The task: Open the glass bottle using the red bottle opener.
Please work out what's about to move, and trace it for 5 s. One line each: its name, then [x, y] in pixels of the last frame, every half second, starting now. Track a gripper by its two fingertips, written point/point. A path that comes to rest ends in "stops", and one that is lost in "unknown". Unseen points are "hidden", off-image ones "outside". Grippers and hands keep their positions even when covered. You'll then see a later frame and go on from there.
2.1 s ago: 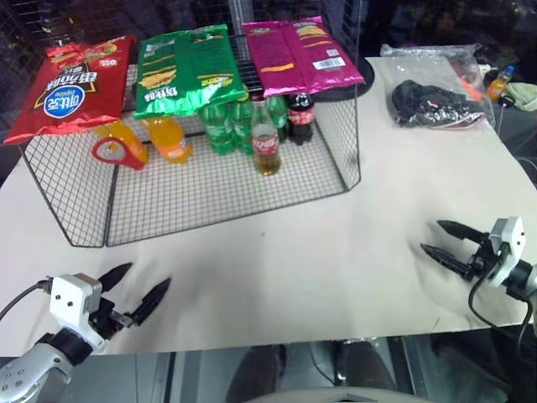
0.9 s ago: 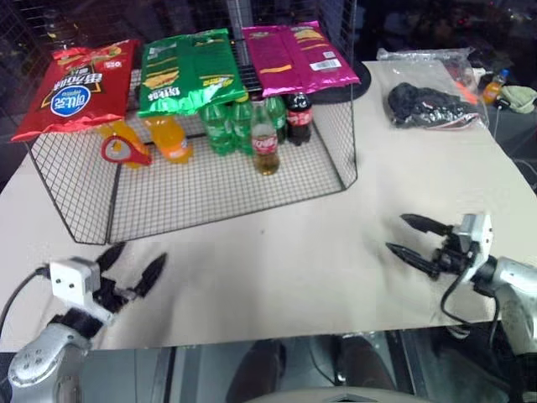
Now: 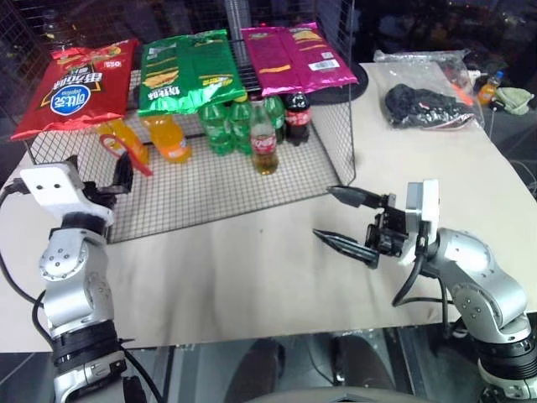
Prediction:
red bottle opener: [124, 154] [121, 150] [120, 150] [119, 149] [105, 150] [102, 160] [181, 163] [261, 187] [283, 202] [288, 200] [304, 196]
left gripper: [76, 155]/[127, 151] [93, 151]/[138, 148] [104, 146]/[145, 143] [115, 143]/[129, 141] [103, 145]/[110, 144] [98, 152]/[105, 152] [185, 157]/[192, 159] [271, 185]/[277, 188] [295, 202]/[300, 204] [301, 200]/[306, 202] [285, 190]/[298, 194]
right gripper: [313, 230]/[327, 189] [310, 225]/[325, 185] [308, 221]/[325, 181] [310, 219]/[327, 181] [312, 221]/[329, 183] [313, 222]/[330, 185] [311, 226]/[327, 192] [294, 238]/[307, 206] [282, 241]/[291, 218] [279, 237]/[286, 225] [292, 230]/[297, 224]

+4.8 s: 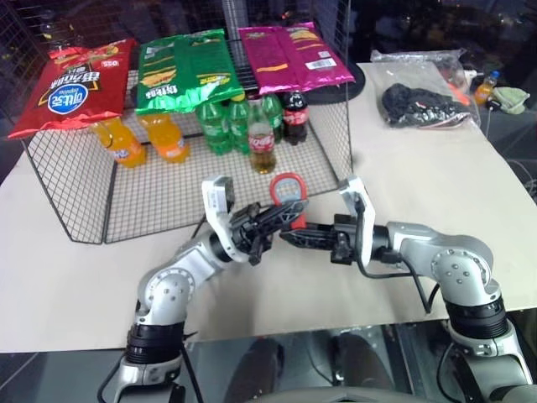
red bottle opener: [290, 199] [324, 191] [332, 185] [333, 181] [330, 181] [329, 180] [328, 179] [327, 177] [326, 175] [324, 177] [323, 180]
glass bottle: [261, 139] [262, 139] [263, 138] [264, 138] [264, 138] [263, 138] [256, 156] [248, 181] [240, 207] [246, 210] [247, 209]
red metal bottle cap: [253, 97] [256, 97] [257, 96] [257, 95] [258, 95] [256, 96] [248, 118] [236, 145] [224, 172] [237, 178] [236, 177]
left gripper: [303, 199]/[309, 201] [259, 176]/[281, 183] [248, 159]/[277, 165] [245, 143]/[279, 147] [252, 141]/[285, 145] [253, 140]/[281, 143] [246, 157]/[276, 162] [237, 180]/[271, 187] [228, 204]/[265, 212] [229, 188]/[269, 209] [228, 179]/[269, 201]
right gripper: [279, 235]/[284, 228] [311, 222]/[316, 216] [317, 215]/[323, 210] [318, 209]/[323, 204] [315, 209]/[320, 204] [315, 208]/[320, 203] [314, 206]/[319, 200] stops

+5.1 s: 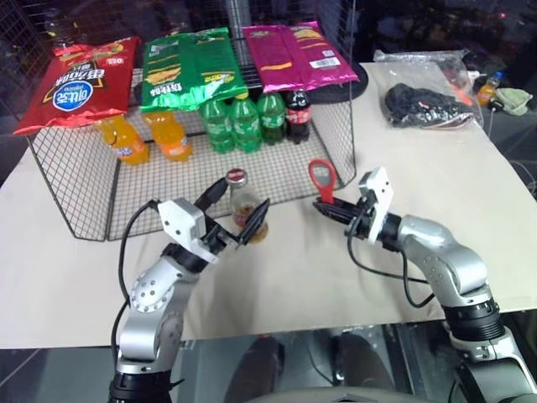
red bottle opener: [323, 181] [324, 182] [321, 180] [320, 175] [294, 172] [262, 169] [261, 169] [259, 168] [257, 162] [256, 150] [261, 130]
red metal bottle cap: [236, 176] [236, 176] [236, 176] [237, 177] [245, 172] [246, 172] [247, 172] [247, 171] [245, 173] [241, 178] [234, 186]
left gripper: [227, 177]/[269, 199] [227, 174]/[270, 196] [227, 173]/[269, 195] [230, 181]/[263, 191] [236, 175]/[257, 184] [238, 175]/[258, 183] [239, 174]/[258, 182] [238, 174]/[257, 183] [238, 174]/[258, 182] [239, 173]/[260, 180] [241, 171]/[261, 179]
right gripper: [313, 204]/[318, 198] [314, 206]/[319, 200] [311, 203]/[316, 197] [310, 197]/[315, 191] [290, 191]/[295, 184] [267, 178]/[269, 168] [270, 172]/[268, 159] [270, 164]/[268, 153] [269, 152]/[267, 141] [268, 135]/[267, 124] [273, 118]/[274, 106]

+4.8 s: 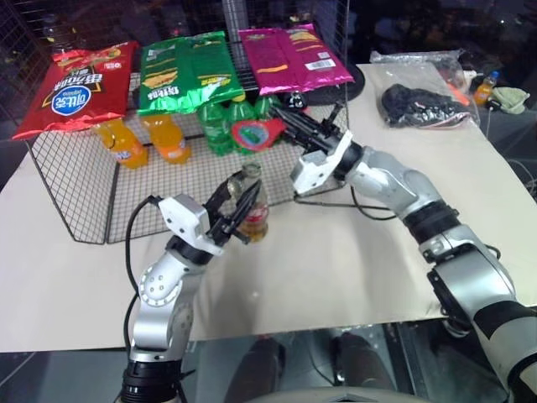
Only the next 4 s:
red bottle opener: [257, 133] [267, 126] [264, 130] [266, 129] [265, 131] [269, 134] [291, 160] [318, 192] [337, 212]
glass bottle: [253, 207] [253, 207] [253, 207] [247, 209] [236, 211] [238, 211] [242, 211] [246, 211] [249, 210]
red metal bottle cap: [234, 186] [235, 186] [239, 252] [237, 257] [237, 259] [237, 259] [239, 258] [241, 257] [243, 256]
left gripper: [241, 171]/[261, 180] [243, 170]/[261, 179] [246, 179]/[271, 194] [235, 184]/[263, 199] [214, 186]/[263, 200] [216, 187]/[263, 205] [213, 210]/[255, 228] [206, 239]/[245, 256] [201, 261]/[237, 280]
right gripper: [271, 116]/[271, 106] [276, 120]/[278, 107] [274, 125]/[276, 112] [275, 124]/[277, 112] [274, 126]/[276, 114] [277, 131]/[277, 118] [294, 168]/[301, 151] [315, 212]/[330, 192] [343, 239]/[362, 219]

